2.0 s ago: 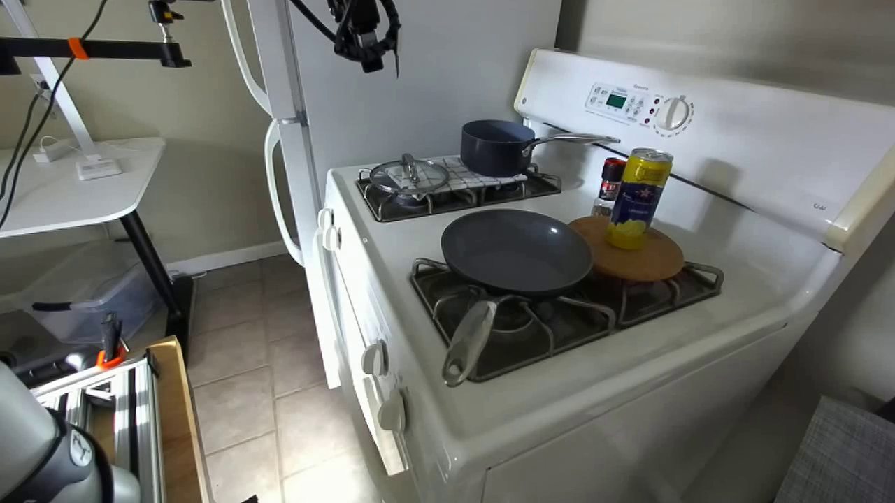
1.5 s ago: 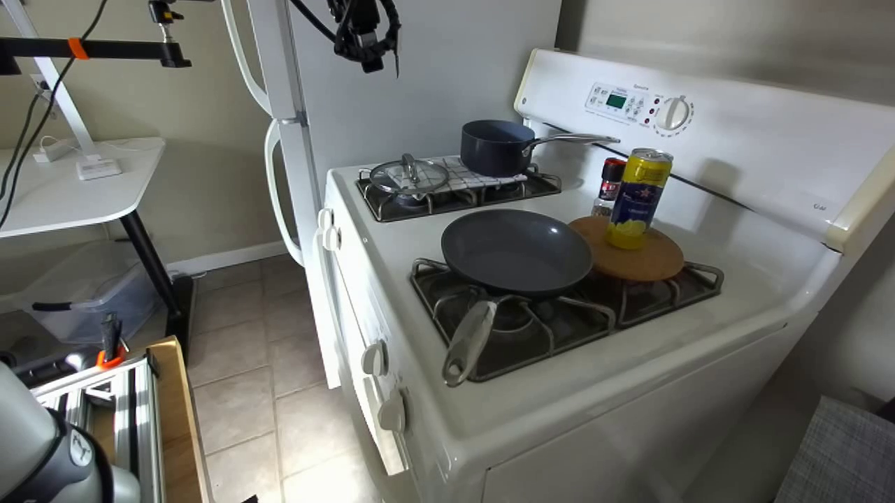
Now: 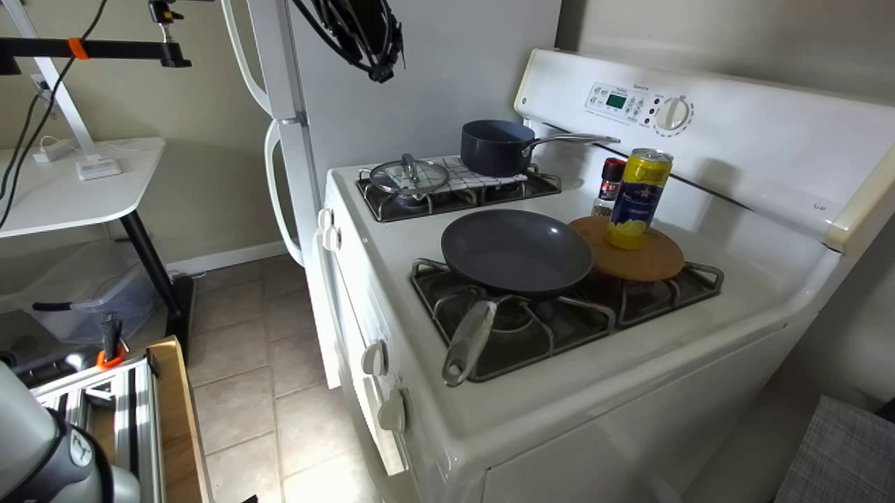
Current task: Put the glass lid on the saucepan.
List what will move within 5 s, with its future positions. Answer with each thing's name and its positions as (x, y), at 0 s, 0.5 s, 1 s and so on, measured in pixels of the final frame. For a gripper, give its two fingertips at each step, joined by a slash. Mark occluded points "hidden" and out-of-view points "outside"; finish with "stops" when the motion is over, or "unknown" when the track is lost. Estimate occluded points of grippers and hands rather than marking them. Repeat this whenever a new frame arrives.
gripper: (387, 79)/(358, 63) (389, 80)/(359, 64) (397, 76)/(356, 66) (434, 82)/(383, 79) (438, 83)/(387, 81) (420, 101)/(371, 102) (425, 127)/(381, 132) (426, 132)/(383, 137) (425, 157)/(392, 159) (411, 160)/(394, 161) (418, 158)/(396, 161)

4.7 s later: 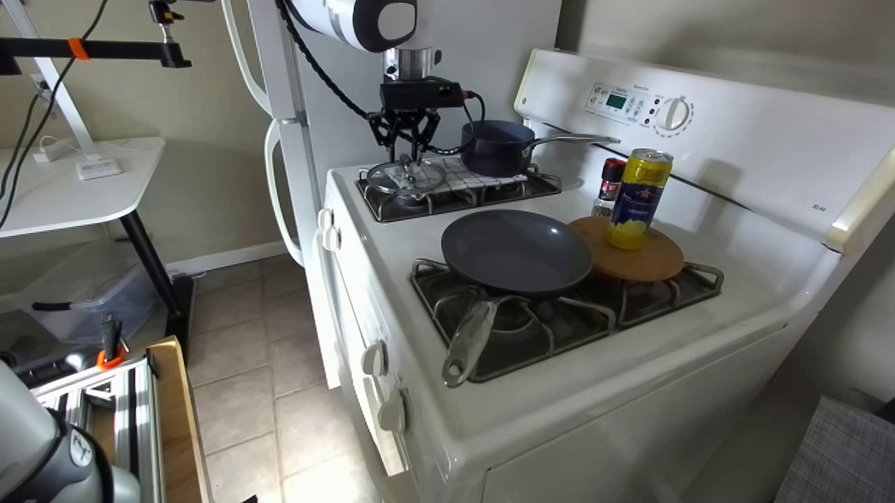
glass lid: (406, 176) (406, 176) (408, 174) (408, 168) (404, 156) (415, 129) (423, 122) (441, 117) (464, 110) (483, 114) (492, 114)
gripper: (413, 159)/(394, 161) (414, 161)/(401, 162) (411, 161)/(406, 162) (412, 152)/(406, 153) (407, 144)/(401, 144) (417, 115)/(411, 115) (429, 103)/(422, 103) (457, 100)/(450, 100) (479, 88)/(472, 88) (489, 103)/(482, 103) (502, 97)/(496, 97)

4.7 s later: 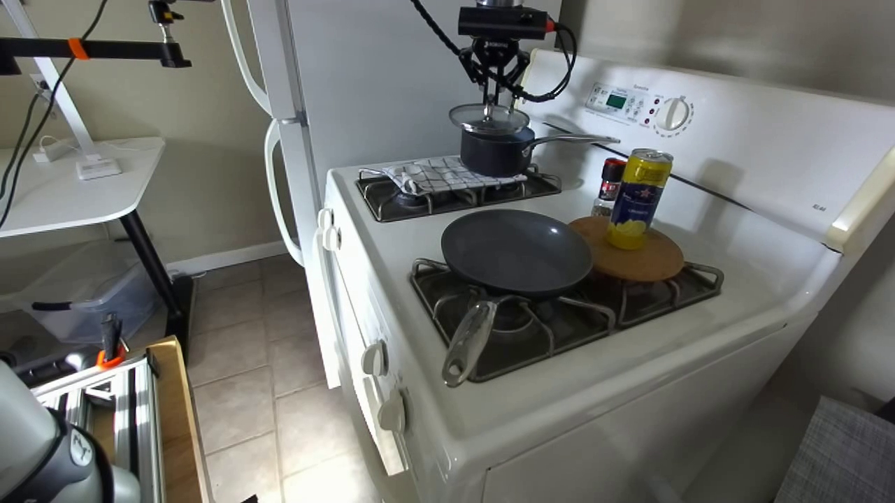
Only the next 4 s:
gripper: (496, 103)/(489, 103) (503, 98)/(497, 97) (503, 110)/(497, 109) (504, 114)/(498, 113) (505, 115)/(499, 114) (504, 114)/(498, 113) (505, 116)/(499, 115) (506, 117)/(496, 116) (522, 87)/(488, 86)

